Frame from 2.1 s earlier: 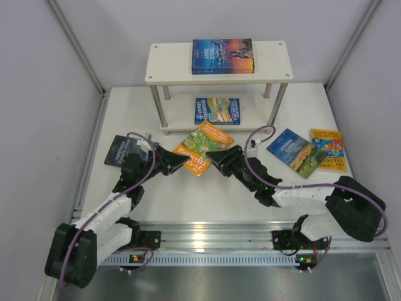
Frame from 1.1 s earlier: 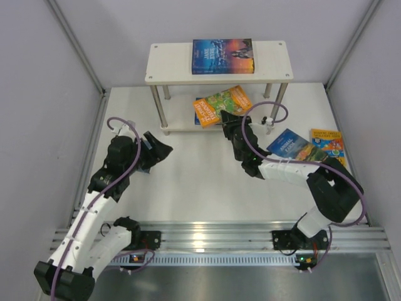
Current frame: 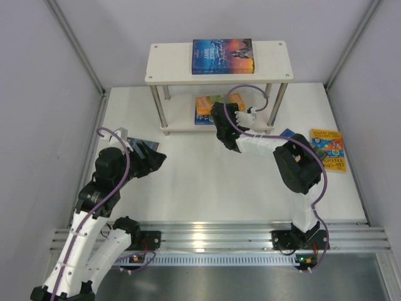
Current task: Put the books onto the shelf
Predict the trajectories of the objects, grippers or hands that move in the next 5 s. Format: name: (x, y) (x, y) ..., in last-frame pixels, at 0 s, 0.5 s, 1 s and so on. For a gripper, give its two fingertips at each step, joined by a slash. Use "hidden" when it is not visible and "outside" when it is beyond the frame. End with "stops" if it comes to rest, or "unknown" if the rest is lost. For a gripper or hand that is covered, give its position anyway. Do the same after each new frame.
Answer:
robot's right gripper: (217, 103)/(219, 110) (215, 110)/(218, 119) (213, 113)/(215, 120) (213, 115)/(216, 123) (213, 117)/(215, 123) (214, 115)/(216, 121) (214, 116)/(215, 120) (214, 116)/(215, 121) stops

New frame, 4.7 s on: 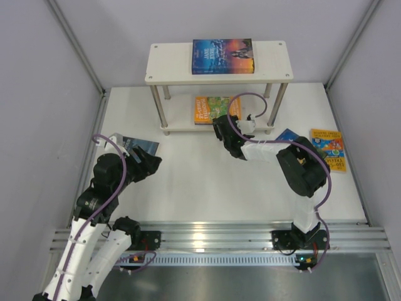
dark blue Nineteen Eighty-Four book: (132, 154) (132, 154) (132, 154) (132, 154) (132, 154) (131, 154) (139, 156) (146, 158) (150, 160) (188, 177) (196, 182)
robot's left gripper: (146, 165)/(160, 158) (146, 165)/(160, 158) (146, 165)/(160, 158) (148, 164)/(162, 156) (104, 161)/(112, 146) (100, 158)/(107, 149) (107, 173)/(114, 167) (107, 162)/(115, 156) (121, 164)/(124, 160) (161, 185)/(165, 181) (160, 184)/(167, 176)
robot's right gripper: (215, 120)/(216, 123) (215, 118)/(216, 121) (215, 117)/(217, 122) (206, 113)/(212, 120) (189, 156)/(202, 161) (205, 158)/(219, 160) (204, 159)/(218, 161) (180, 150)/(189, 151) (168, 155)/(173, 156) (211, 169)/(215, 169) (220, 159)/(232, 159)

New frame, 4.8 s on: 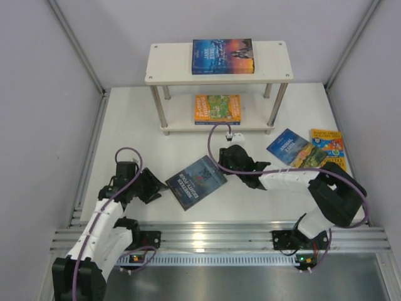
dark blue Nineteen Eighty-Four book: (196, 182) (196, 182) (201, 182) (205, 183) (209, 181) (212, 179) (213, 178) (214, 178) (216, 179) (215, 166) (214, 152)
robot's left gripper: (161, 195)/(167, 188) (167, 163)/(176, 158) (179, 178)/(187, 176) (181, 188)/(192, 185) (194, 181)/(196, 180) (196, 180)/(196, 180) (197, 179)/(198, 179) (198, 179)/(198, 179) (199, 185)/(201, 184) (190, 170)/(201, 163) (189, 175)/(196, 164)
robot's right gripper: (219, 163)/(226, 162) (218, 178)/(229, 183) (213, 177)/(225, 183) (219, 169)/(232, 172) (213, 180)/(229, 185) (216, 178)/(229, 183) (219, 179)/(229, 185) (219, 165)/(226, 171) (221, 180)/(222, 181) (222, 159)/(223, 160) (216, 149)/(217, 150)

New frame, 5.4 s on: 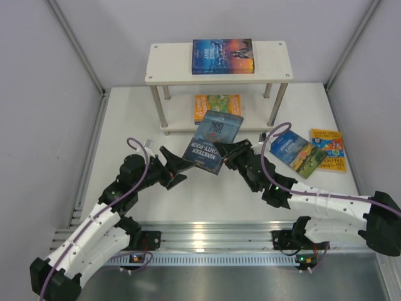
dark blue Nineteen Eighty-Four book: (213, 142) (214, 148) (214, 153) (217, 151) (211, 150) (210, 156) (213, 166) (217, 171) (219, 170) (218, 149) (212, 80)
robot's left gripper: (186, 176)/(194, 163) (187, 170)/(191, 159) (190, 168)/(191, 165) (187, 170)/(191, 159) (186, 168)/(190, 156) (185, 160)/(186, 158) (189, 164)/(191, 163) (194, 167)/(195, 166) (196, 162)/(197, 162) (191, 146)/(197, 144) (140, 71)/(158, 62)
robot's right gripper: (215, 143)/(216, 144) (210, 147)/(211, 148) (215, 155)/(216, 157) (221, 152)/(222, 154) (213, 149)/(213, 150) (210, 154)/(212, 159) (237, 158)/(242, 164) (245, 148)/(257, 151) (240, 168)/(241, 167) (243, 157)/(243, 157) (242, 76)/(242, 76)

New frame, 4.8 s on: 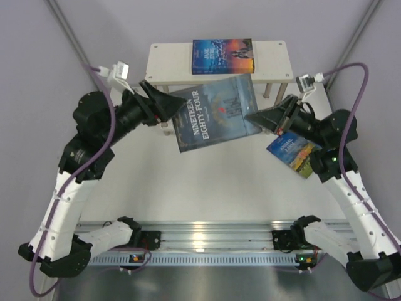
dark blue Nineteen Eighty-Four book: (216, 113) (208, 42) (223, 32) (224, 37) (225, 41) (224, 43) (223, 46) (222, 48) stops
robot's left gripper: (171, 102)/(185, 98) (132, 66)/(153, 56) (168, 62)/(188, 57) (178, 53)/(194, 49) (187, 63)/(202, 59) (186, 63)/(201, 59) (188, 65)/(202, 61) (188, 66)/(201, 63) (186, 66)/(199, 62) stops
robot's right gripper: (246, 115)/(246, 114) (238, 47)/(238, 48) (247, 38)/(248, 39) (248, 43)/(249, 44) (247, 47)/(248, 48) (246, 49)/(246, 50) (243, 52)/(244, 53) (243, 49)/(245, 53) (246, 49)/(249, 53) (249, 51)/(249, 53) (249, 50)/(252, 54)

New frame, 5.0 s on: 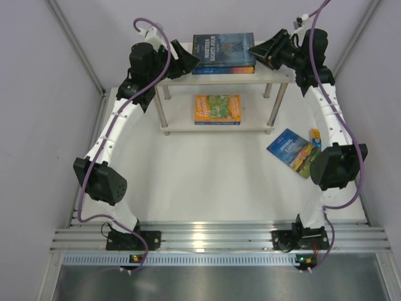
robot's left gripper: (185, 64)/(198, 59) (185, 64)/(198, 59) (185, 64)/(198, 59) (185, 65)/(198, 61) (184, 67)/(197, 62) (176, 61)/(190, 57) (160, 88)/(175, 88) (171, 155)/(183, 154) (177, 161)/(187, 159) (177, 159)/(187, 157) (177, 157)/(186, 156)
robot's right gripper: (249, 51)/(252, 55) (252, 49)/(256, 54) (253, 48)/(256, 52) (253, 48)/(255, 52) (252, 49)/(254, 52) (266, 38)/(270, 44) (309, 72)/(327, 85) (309, 150)/(319, 169) (305, 163)/(307, 183) (307, 161)/(306, 175) (305, 167)/(305, 168)

